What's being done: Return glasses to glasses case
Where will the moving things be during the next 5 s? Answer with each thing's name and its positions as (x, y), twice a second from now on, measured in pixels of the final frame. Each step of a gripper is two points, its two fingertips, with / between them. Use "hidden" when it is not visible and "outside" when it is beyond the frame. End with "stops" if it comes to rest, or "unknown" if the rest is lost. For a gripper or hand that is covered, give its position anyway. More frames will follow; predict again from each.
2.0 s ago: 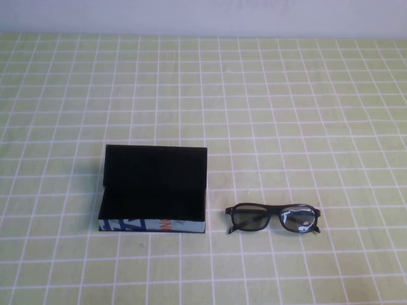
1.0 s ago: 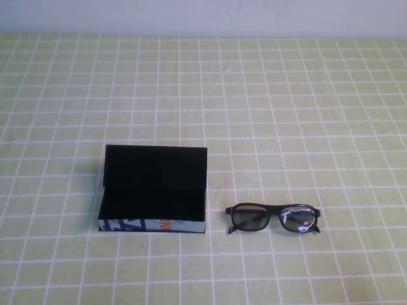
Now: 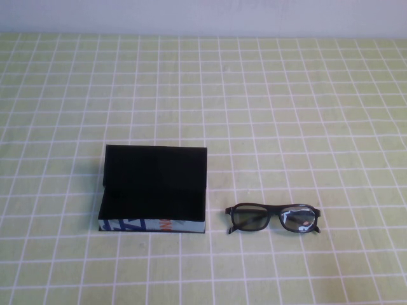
black-framed glasses: (273, 218) (273, 218) (273, 218) (273, 218) (273, 218) (273, 218) (273, 218) (273, 218) (273, 218) (280, 221) (232, 210)
robot's right gripper: outside outside (388, 273)/(388, 273) (319, 242)/(319, 242) (287, 223)/(287, 223) (280, 222)/(277, 203) (273, 228)/(269, 205) (273, 225)/(269, 203) (274, 227)/(270, 207) (278, 227)/(277, 223) (236, 201)/(236, 197)

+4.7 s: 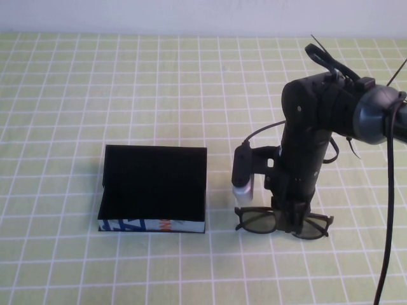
black-framed glasses: (284, 222) (198, 201) (161, 199) (158, 203) (155, 202) (153, 200) (155, 205) stops
robot's right gripper: (282, 227)/(282, 223) (193, 192)/(193, 188) (156, 202)/(155, 198) (157, 209)/(157, 205) (156, 209)/(156, 205) (150, 204)/(150, 200) (153, 209)/(153, 205) (153, 215)/(153, 209) (165, 181)/(167, 165) (184, 130)/(184, 130) (207, 105)/(207, 105)

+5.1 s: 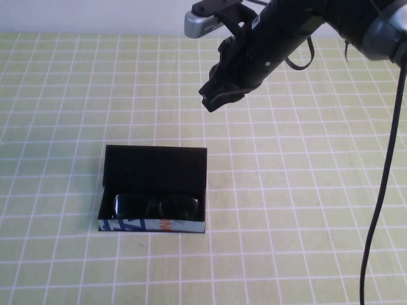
black glasses case: (154, 189) (154, 189) (154, 189) (154, 189) (154, 189) (155, 188) (154, 188) (150, 188) (150, 197) (150, 205) (150, 205)
robot's left gripper: outside (2, 255)/(2, 255) (113, 271)/(113, 271) (119, 236)/(119, 236) (127, 234)/(127, 234) (128, 231)/(128, 231) (128, 231)/(128, 231) (128, 231)/(128, 231) (126, 234)/(126, 234) (105, 187)/(105, 187) outside
robot's right gripper: (208, 105)/(208, 105) (206, 120)/(206, 120) (206, 127)/(206, 127) (206, 125)/(206, 125) (208, 107)/(208, 107) (205, 130)/(205, 130) (200, 153)/(200, 153) (191, 153)/(191, 153) (199, 199)/(199, 199) (202, 201)/(202, 201) (243, 173)/(243, 173)

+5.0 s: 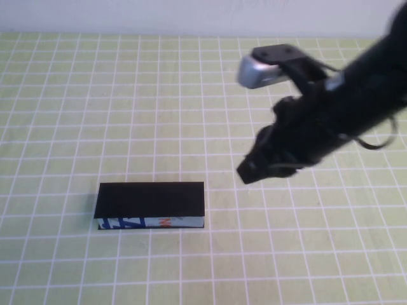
robot's right gripper: (243, 173)/(243, 173) (372, 217)/(372, 217) outside outside outside outside outside stops

